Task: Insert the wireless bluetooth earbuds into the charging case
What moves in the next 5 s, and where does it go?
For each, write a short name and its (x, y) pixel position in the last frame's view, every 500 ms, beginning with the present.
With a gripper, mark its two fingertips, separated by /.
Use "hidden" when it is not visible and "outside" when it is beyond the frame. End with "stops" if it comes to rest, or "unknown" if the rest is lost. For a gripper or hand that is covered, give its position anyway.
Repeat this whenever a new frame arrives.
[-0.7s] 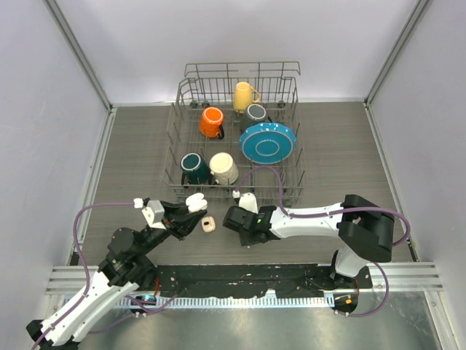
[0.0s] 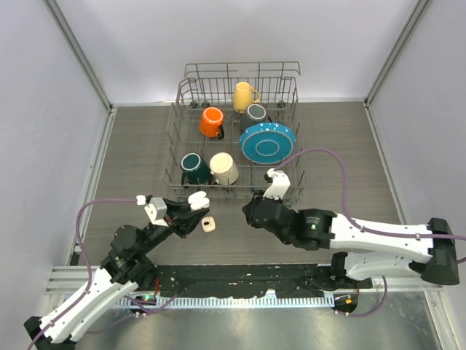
white charging case: (199, 201) (206, 199) (209, 198) (209, 198) (209, 198) (208, 198) (206, 196) (207, 195) (210, 198) (214, 201) (215, 204)
white earbud: hidden (224, 197) hidden hidden hidden hidden hidden (209, 198) (211, 200) (214, 204) hidden
robot's left gripper: (204, 202)/(208, 207) (212, 200)/(216, 205) (216, 201)/(219, 207) (216, 202)/(219, 207) (216, 201)/(219, 207) (215, 200)/(218, 206) (212, 197)/(215, 203) (212, 198)/(215, 203) (214, 199)/(217, 205) (219, 203)/(222, 209) (223, 210)/(225, 217)
robot's right gripper: (245, 209)/(250, 208) (236, 192)/(240, 191) (217, 190)/(222, 189) (209, 192)/(213, 190) (205, 196)/(210, 194) (203, 196)/(208, 194) (201, 198)/(206, 196) (200, 204)/(218, 195) (211, 188)/(230, 179) (227, 175)/(245, 175) (220, 188)/(237, 186)

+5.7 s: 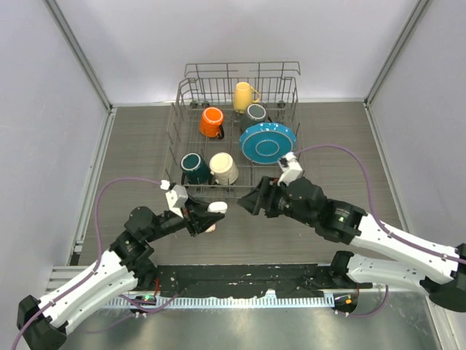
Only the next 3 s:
white charging case: (217, 208) (229, 224) (243, 234) stops
robot's left gripper: (222, 208)/(224, 214) (230, 228)/(234, 230) (243, 239)/(247, 240) (240, 234)/(250, 236) (228, 222)/(249, 231) (190, 196)/(215, 203) (152, 163)/(180, 161)
robot's right gripper: (239, 200)/(254, 200) (264, 199)/(279, 205) (268, 199)/(282, 204) (272, 199)/(287, 205) (278, 199)/(294, 206) (297, 188)/(317, 194) (334, 158)/(358, 171)

